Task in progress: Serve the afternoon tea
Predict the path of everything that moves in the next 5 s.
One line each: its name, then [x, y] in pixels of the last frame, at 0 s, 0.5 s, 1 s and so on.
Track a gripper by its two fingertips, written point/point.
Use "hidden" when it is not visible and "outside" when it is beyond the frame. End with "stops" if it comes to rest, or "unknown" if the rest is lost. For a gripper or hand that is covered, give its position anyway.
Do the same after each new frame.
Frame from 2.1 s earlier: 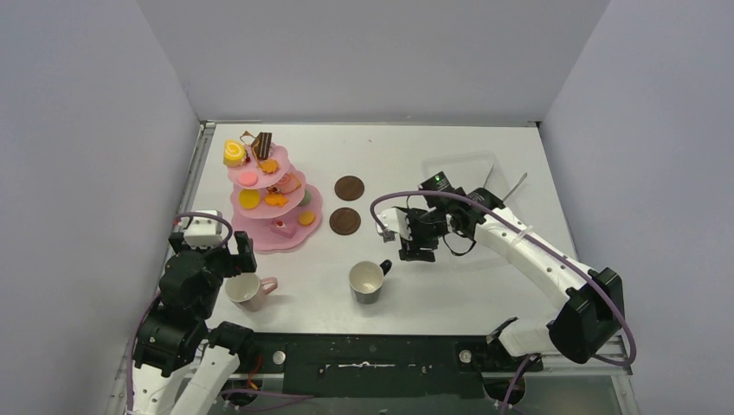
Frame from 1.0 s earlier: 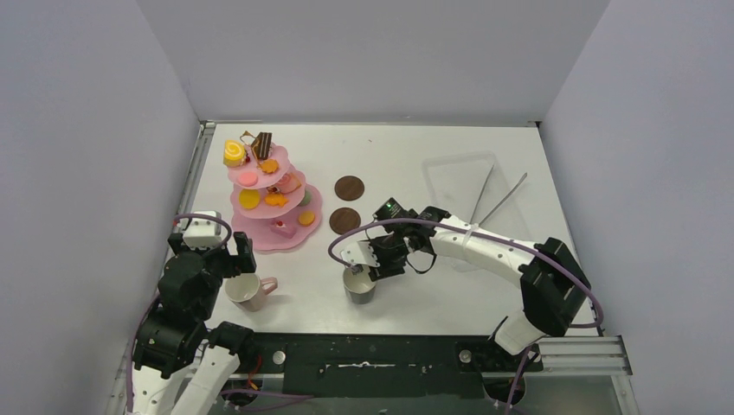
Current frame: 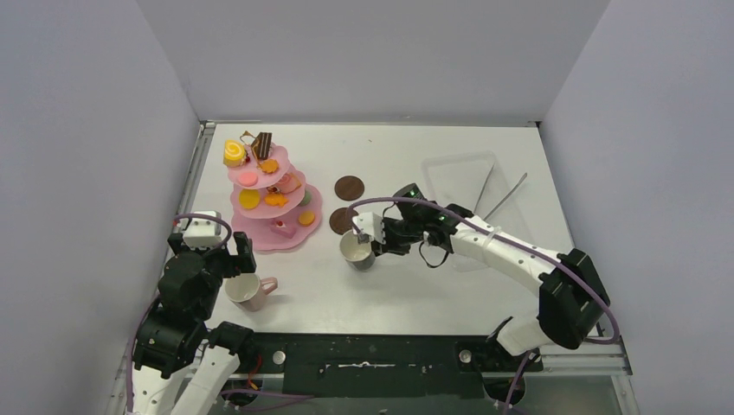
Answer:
black mug: [359, 249] [354, 192] [351, 182] [350, 177] stops
robot's left gripper: [214, 239]/[250, 239] [213, 239]/[250, 239] [213, 240]/[250, 239] [213, 239]/[250, 239] [213, 239]/[250, 238] [218, 239]/[254, 237] [217, 242]/[253, 238] [203, 247]/[239, 241] [187, 250]/[225, 241] [179, 253]/[217, 243] [181, 254]/[219, 244]
robot's right gripper: [376, 249]/[376, 245] [370, 199]/[371, 195] [359, 183]/[361, 180] [359, 178]/[362, 175] [354, 182]/[362, 172] [354, 183]/[367, 164] [345, 203]/[357, 183] [295, 263]/[298, 237] [278, 289]/[276, 262] [269, 295]/[265, 270] [264, 295]/[262, 276]

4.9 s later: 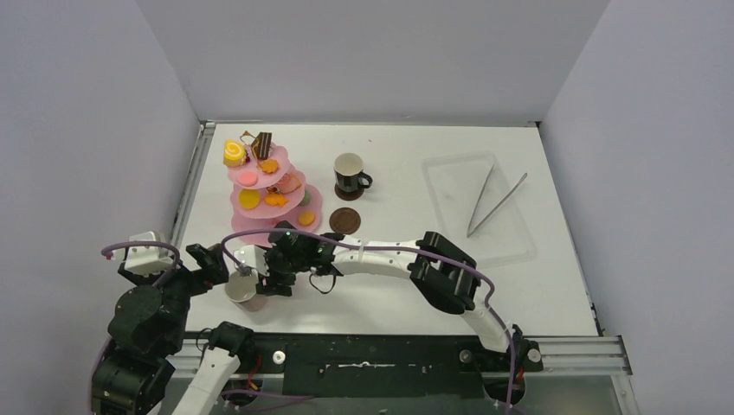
pink mug: [249, 291] [245, 289] [266, 281] [310, 236] [344, 202] stops
robot's left gripper: [181, 254]/[219, 244] [182, 254]/[220, 244] [186, 253]/[224, 244] [206, 249]/[243, 243] [226, 246]/[263, 244] [231, 245]/[268, 244] [231, 245]/[268, 244] [230, 245]/[267, 244] [230, 245]/[268, 244] [235, 242]/[272, 241] [238, 225]/[275, 225]
robot's right gripper: [264, 294]/[261, 275] [262, 290]/[261, 286] [282, 286]/[282, 282] [328, 248]/[329, 245] [354, 215]/[356, 212] [355, 219]/[357, 216] [355, 220]/[358, 218] [354, 220]/[356, 217] [351, 222]/[361, 210] [356, 220]/[377, 196] [397, 204]/[431, 194]

